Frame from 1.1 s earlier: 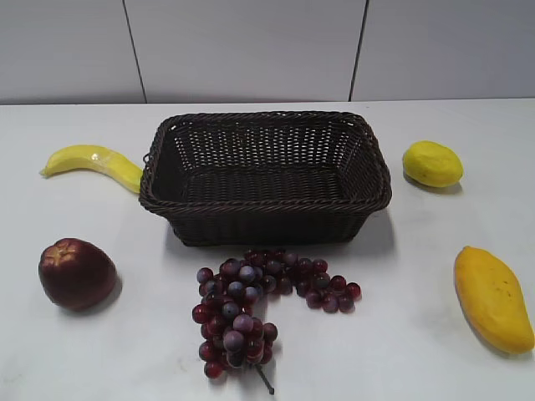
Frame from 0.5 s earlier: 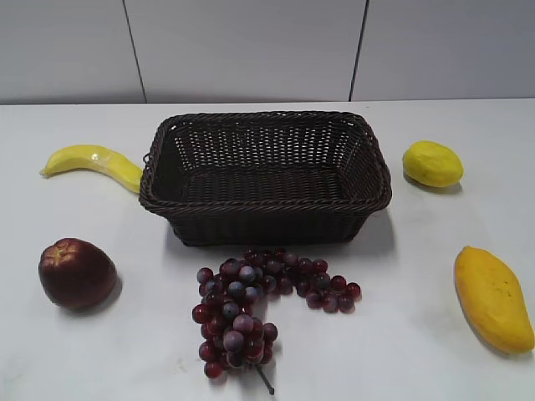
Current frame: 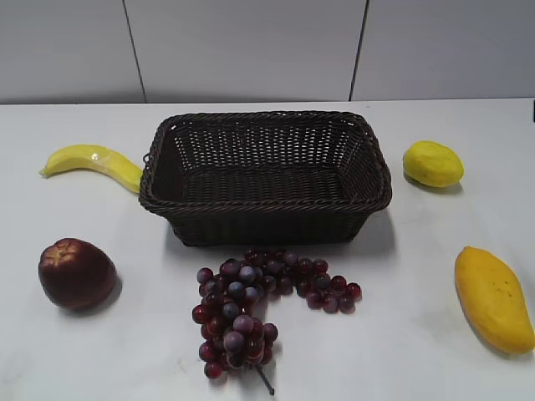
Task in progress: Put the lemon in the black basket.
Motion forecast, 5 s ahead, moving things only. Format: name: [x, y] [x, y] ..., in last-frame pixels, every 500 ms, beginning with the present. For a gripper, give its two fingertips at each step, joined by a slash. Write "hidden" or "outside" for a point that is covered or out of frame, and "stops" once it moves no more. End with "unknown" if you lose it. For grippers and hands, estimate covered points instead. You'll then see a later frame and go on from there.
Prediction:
yellow lemon: [432, 164] [432, 164] [432, 164] [431, 143] [408, 82] [333, 64] [280, 152] [251, 185] stops
robot's right gripper: outside [461, 87]/[514, 80] [418, 152]/[458, 142] [412, 171]/[447, 162] [410, 62]/[449, 58] [289, 77]/[326, 62] [261, 169]/[294, 152] [285, 107]/[323, 85] outside outside outside

